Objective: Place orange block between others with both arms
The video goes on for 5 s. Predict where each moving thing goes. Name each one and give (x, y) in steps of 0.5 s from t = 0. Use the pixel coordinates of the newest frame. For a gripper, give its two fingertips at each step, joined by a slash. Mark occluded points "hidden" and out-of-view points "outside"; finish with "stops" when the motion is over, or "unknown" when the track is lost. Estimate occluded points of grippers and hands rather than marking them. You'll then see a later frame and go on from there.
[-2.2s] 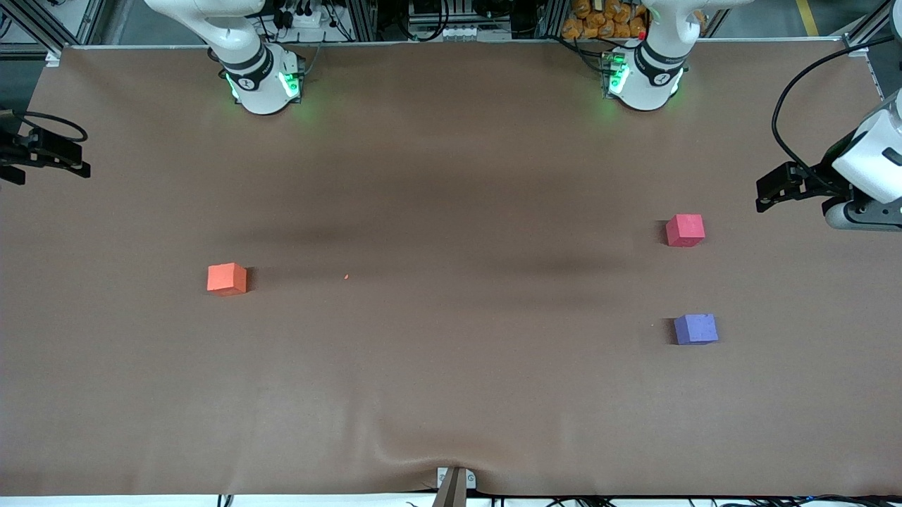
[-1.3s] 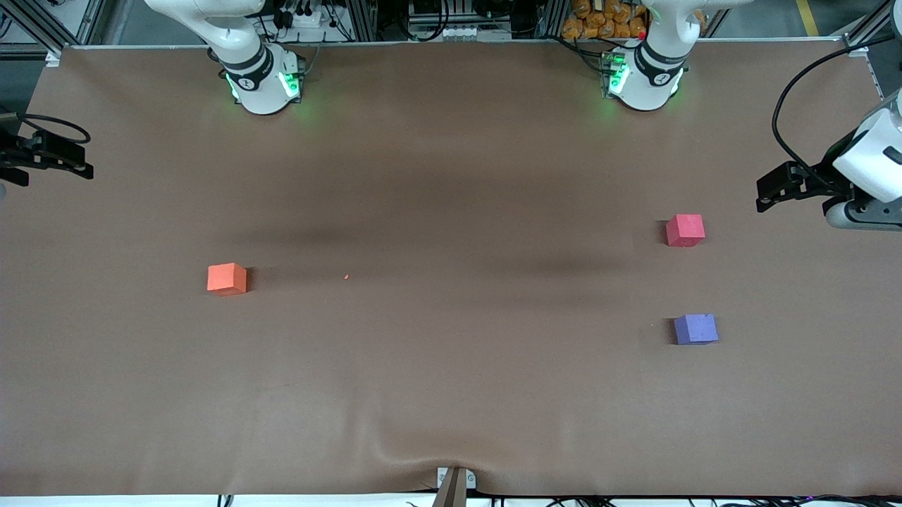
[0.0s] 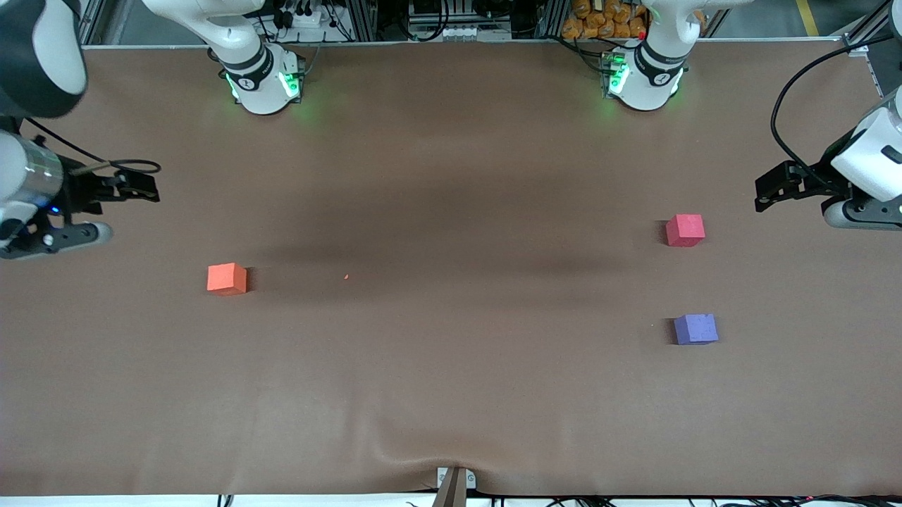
orange block: (227, 279) (227, 279) (227, 279) (227, 279) (227, 279) (227, 279) (227, 279) (234, 282) (266, 281) (340, 266) (389, 251)
robot's right gripper: (102, 208)/(155, 196) (116, 217)/(165, 206) (151, 237)/(196, 226) (176, 258)/(217, 249) (196, 271)/(232, 264) (199, 284)/(235, 277) (204, 284)/(239, 278) (213, 280)/(237, 276) (245, 287)/(267, 282) (337, 261)/(357, 258) (380, 250)/(401, 246)

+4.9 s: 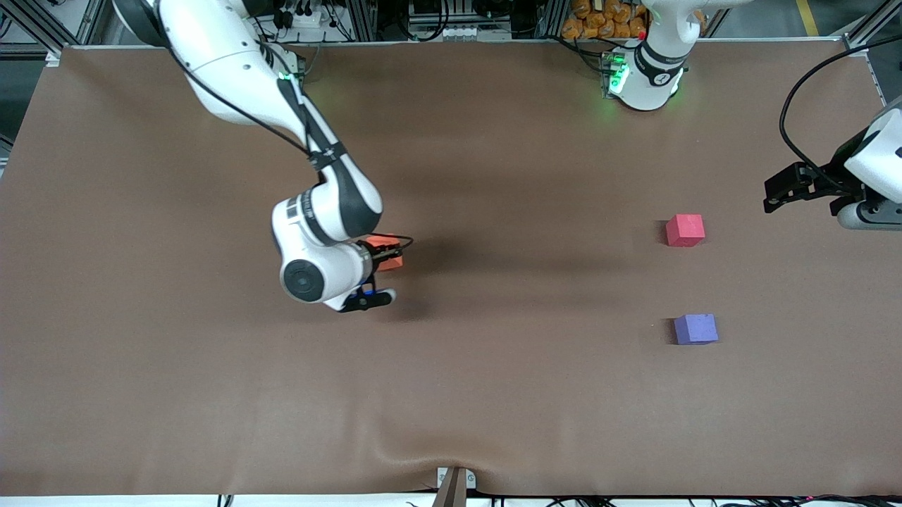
orange block: (385, 252) (406, 246) (413, 244) (413, 244) (413, 244) (413, 244) (413, 244) (413, 244) (413, 244) (430, 252) (508, 269)
robot's left gripper: (768, 208)/(829, 210) (767, 208)/(827, 210) (761, 213)/(820, 215) (738, 228)/(793, 230) (587, 254)/(636, 251) (458, 279)/(497, 270) (410, 252)/(448, 249) (393, 243)/(430, 242) (396, 244)/(431, 243) (403, 254)/(426, 250) (499, 281)/(521, 271)
robot's right gripper: (375, 252)/(396, 248) (398, 242)/(420, 239) (400, 241)/(425, 237) (378, 257)/(415, 253) (249, 260)/(292, 262) (80, 214)/(129, 218) (31, 205)/(89, 205) (39, 205)/(97, 204) (47, 207)/(104, 205) stops

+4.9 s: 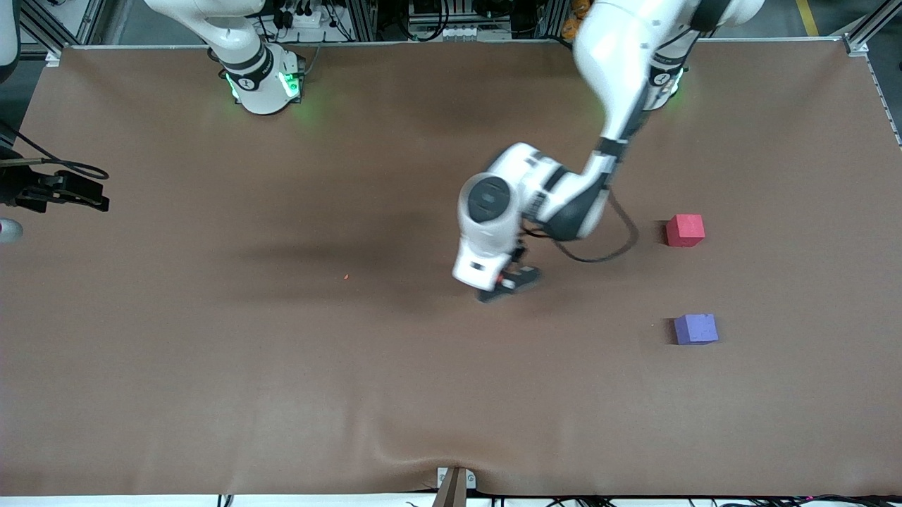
orange block: (495, 269) (575, 270) (636, 269) (660, 264) (675, 266) (682, 274) (689, 281) (688, 279) stops
robot's left gripper: (481, 276)/(502, 267) (585, 289)/(604, 275) (638, 275)/(655, 258) (663, 268)/(675, 249) (684, 284)/(686, 262) (685, 298)/(680, 276) (699, 295)/(693, 274) (698, 291)/(692, 270) (690, 295)/(681, 263) (710, 296)/(702, 257) (751, 288)/(749, 243)

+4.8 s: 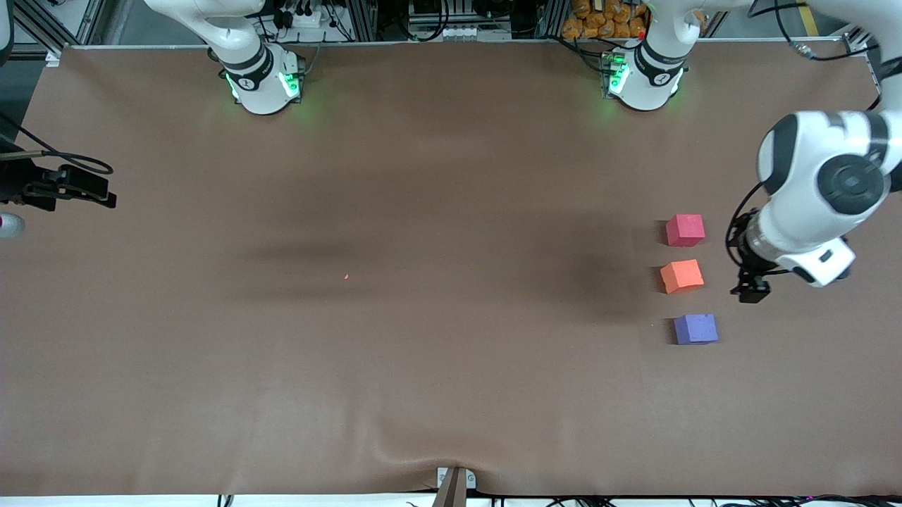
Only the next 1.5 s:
robot's left gripper: (737, 291)/(733, 247) (769, 272)/(773, 226) (758, 246)/(782, 203) (735, 212)/(782, 189)

